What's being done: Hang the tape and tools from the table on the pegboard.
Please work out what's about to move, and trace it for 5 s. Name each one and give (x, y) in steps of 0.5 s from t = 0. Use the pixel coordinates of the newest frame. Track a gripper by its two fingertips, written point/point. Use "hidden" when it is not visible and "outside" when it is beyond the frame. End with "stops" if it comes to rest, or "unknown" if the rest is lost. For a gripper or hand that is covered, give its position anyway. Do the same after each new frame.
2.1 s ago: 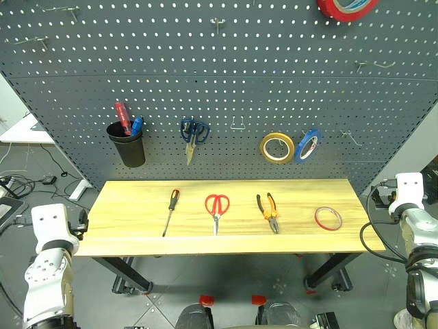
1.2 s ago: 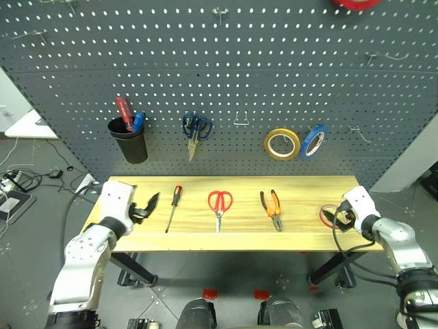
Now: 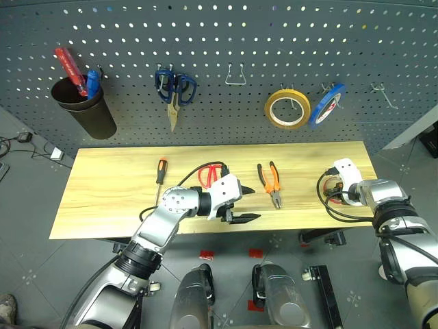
red tape roll: (337, 190) (340, 185) (369, 97) (394, 90) (369, 100) (368, 106) (370, 107) (373, 108) (381, 106) (376, 107) (377, 109)
orange and black pliers: (271, 184) (272, 184) (268, 182) (268, 182) (267, 182) (268, 182) (268, 182) (268, 182) (256, 147) (230, 64) (221, 25)
left gripper: (256, 191)/(261, 215) (264, 159)/(276, 182) (281, 121)/(298, 144) (294, 128)/(309, 152) (284, 139)/(297, 163) (224, 181)/(233, 203) (216, 188)/(225, 209) (209, 194)/(216, 216) (196, 180)/(209, 198) (182, 150)/(202, 164) (185, 130)/(207, 145)
right gripper: (328, 193)/(340, 185) (328, 192)/(335, 188) (344, 110)/(351, 108) (368, 99)/(377, 96) (336, 116)/(360, 110) (278, 170)/(302, 162) (271, 176)/(292, 170) (264, 183)/(281, 179) (254, 160)/(263, 158) (230, 88)/(237, 86) (220, 49)/(227, 47)

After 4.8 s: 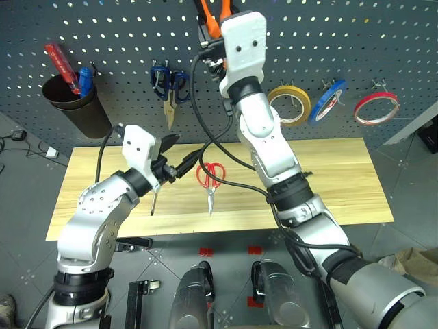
red tape roll: (376, 108) (380, 110) (390, 112) (388, 112) (387, 112) (391, 111) (384, 110) (384, 109) (383, 108) (385, 106) (381, 107)
orange and black pliers: (219, 17) (227, 33) (239, 39) (247, 57) (247, 60) (245, 60) (242, 60) (239, 60) (235, 60) stops
red-handled scissors: (211, 184) (212, 183) (216, 182) (217, 182) (216, 182) (215, 182) (215, 176) (214, 168) (214, 159) (195, 137) (176, 116)
left gripper: (181, 135)/(204, 149) (190, 125)/(211, 140) (194, 126)/(215, 141) (195, 132)/(221, 147) (202, 172)/(226, 178) (211, 192)/(220, 193) (211, 186)/(216, 187) (208, 178)/(213, 179) (205, 170)/(209, 171) (187, 150)/(191, 152) (170, 132)/(175, 132)
right gripper: (216, 43)/(224, 41) (226, 55)/(233, 53) (236, 62)/(246, 59) (234, 95)/(260, 92) (241, 163)/(265, 149) (242, 199)/(262, 180) (243, 202)/(262, 181) (246, 198)/(264, 173) (249, 195)/(265, 165) (246, 178)/(265, 147) (240, 159)/(262, 126)

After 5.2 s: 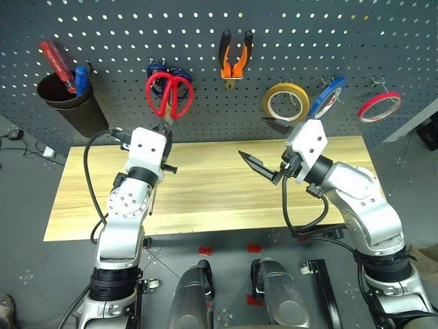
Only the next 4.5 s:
red tape roll: (379, 107) (385, 105) (387, 104) (390, 100) (384, 103) (378, 111) (376, 119) (367, 121) (358, 123) (348, 127)
orange and black pliers: (234, 60) (237, 56) (239, 52) (234, 50) (233, 54) (237, 63) (240, 73) (237, 78) (234, 82) (231, 90)
red-handled scissors: (168, 108) (165, 98) (165, 93) (162, 91) (162, 94) (168, 100) (174, 106) (174, 110) (174, 114) (176, 119)
black and orange screwdriver: (156, 182) (156, 181) (155, 179) (149, 179) (121, 154) (65, 90) (38, 45) (53, 63) (67, 82) (82, 100)
left gripper: (164, 124)/(168, 125) (143, 157)/(167, 158) (137, 173)/(158, 173) (146, 169)/(157, 170) (119, 137)/(126, 140) (56, 63)/(63, 65) (18, 3)/(27, 5) (42, 54)/(60, 55) (66, 106)/(93, 106) (85, 153)/(120, 152)
right gripper: (238, 151)/(261, 118) (222, 163)/(245, 133) (204, 178)/(225, 150) (197, 189)/(214, 156) (202, 179)/(218, 145) (201, 162)/(219, 127) (198, 146)/(218, 111) (209, 151)/(231, 120) (220, 155)/(244, 130) (241, 160)/(266, 144)

